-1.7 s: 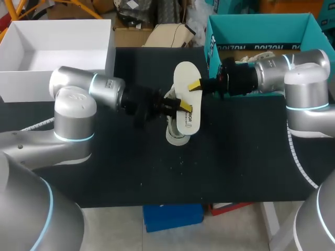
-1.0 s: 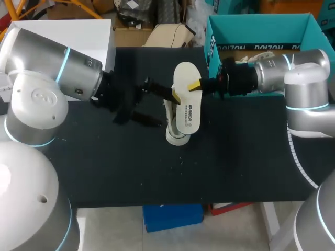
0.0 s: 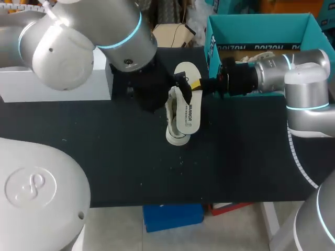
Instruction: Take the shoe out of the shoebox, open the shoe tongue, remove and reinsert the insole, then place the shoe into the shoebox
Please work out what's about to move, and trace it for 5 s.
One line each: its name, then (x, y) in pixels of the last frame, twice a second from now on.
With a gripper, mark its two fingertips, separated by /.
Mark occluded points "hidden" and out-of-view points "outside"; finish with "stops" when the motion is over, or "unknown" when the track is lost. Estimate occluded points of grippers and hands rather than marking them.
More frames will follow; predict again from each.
robot's left gripper: (189, 103)/(158, 110) (197, 105)/(166, 106) (200, 99)/(169, 98) (196, 81)/(166, 81) (194, 60)/(165, 60) (195, 50)/(168, 51) (201, 69)/(172, 70) (203, 93)/(172, 95) (211, 100)/(178, 103) (187, 98)/(158, 105) (175, 95)/(155, 109)

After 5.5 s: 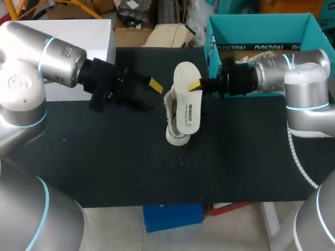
white insole with blue underside: (187, 98) (187, 98) (187, 98) (187, 98) (187, 98) (187, 98) (188, 97) (188, 106) (176, 121) (162, 135) (158, 139)
robot's left gripper: (161, 92)/(154, 109) (160, 101)/(159, 117) (159, 101)/(157, 114) (169, 100)/(168, 112) (181, 98)/(181, 103) (188, 95)/(188, 100) (190, 97)/(190, 98) (190, 103)/(190, 104) (178, 120)/(178, 121) (163, 135)/(163, 136) (158, 140)/(158, 141)
robot's right gripper: (188, 89)/(188, 90) (188, 89)/(188, 90) (188, 89)/(188, 90) (188, 89)/(188, 90) (188, 89)/(188, 90) (188, 89)/(188, 90) (188, 86)/(189, 90) (195, 82)/(196, 99) (219, 83)/(222, 101) (231, 83)/(238, 100) (230, 96)/(244, 104)

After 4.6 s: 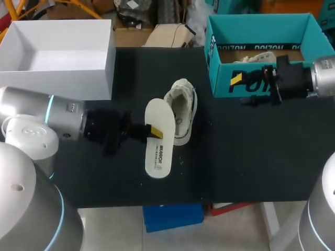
white insole with blue underside: (160, 137) (158, 140) (157, 143) (158, 145) (158, 147) (156, 150) (155, 150) (156, 151) (158, 147) (160, 140) (163, 134)
robot's left gripper: (162, 136)/(161, 137) (158, 140)/(158, 141) (159, 141)/(158, 143) (159, 144)/(159, 145) (160, 146)/(160, 147) (159, 148)/(159, 149) (157, 149)/(156, 150) (158, 151)/(157, 152) (161, 141)/(160, 142) (162, 134)/(161, 135) (165, 133)/(164, 134)
robot's right gripper: (230, 84)/(238, 101) (230, 97)/(246, 103) (233, 106)/(255, 104) (243, 116)/(267, 111) (244, 121)/(268, 113) (246, 121)/(269, 113) stops

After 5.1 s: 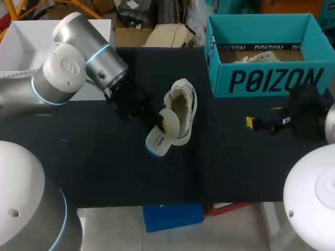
white insole with blue underside: (163, 132) (168, 128) (173, 123) (176, 121) (176, 120) (176, 120) (176, 120) (176, 118) (178, 114) (180, 110) (181, 109)
robot's left gripper: (166, 132)/(165, 133) (171, 130)/(170, 131) (176, 125)/(175, 126) (177, 119)/(176, 120) (185, 113)/(174, 121) (181, 121)/(168, 130) (175, 127)/(165, 133) (169, 131)/(168, 131) (170, 124)/(169, 124) (175, 114)/(173, 115) (184, 111)/(177, 115)

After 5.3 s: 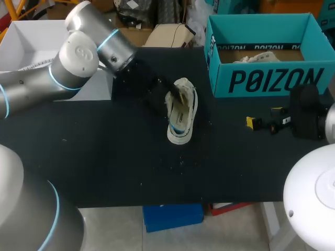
robot's left gripper: (183, 103)/(168, 116) (171, 115)/(161, 119) (167, 121)/(166, 121) (174, 123)/(172, 124) (174, 121)/(174, 121) (175, 125)/(175, 125) (180, 121)/(170, 124) (179, 122)/(171, 124) (175, 125)/(175, 125) (178, 128)/(178, 128) (183, 122)/(183, 122)

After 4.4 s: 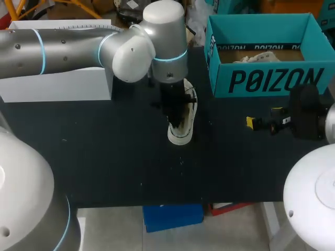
robot's left gripper: (177, 127)/(177, 127) (185, 127)/(185, 127) (170, 100)/(170, 100) (159, 81)/(159, 81) (176, 77)/(176, 77) (182, 98)/(182, 98) (175, 101)/(175, 101) (165, 90)/(152, 96) (172, 83)/(148, 96) (155, 79)/(137, 100) (149, 83)/(136, 106)

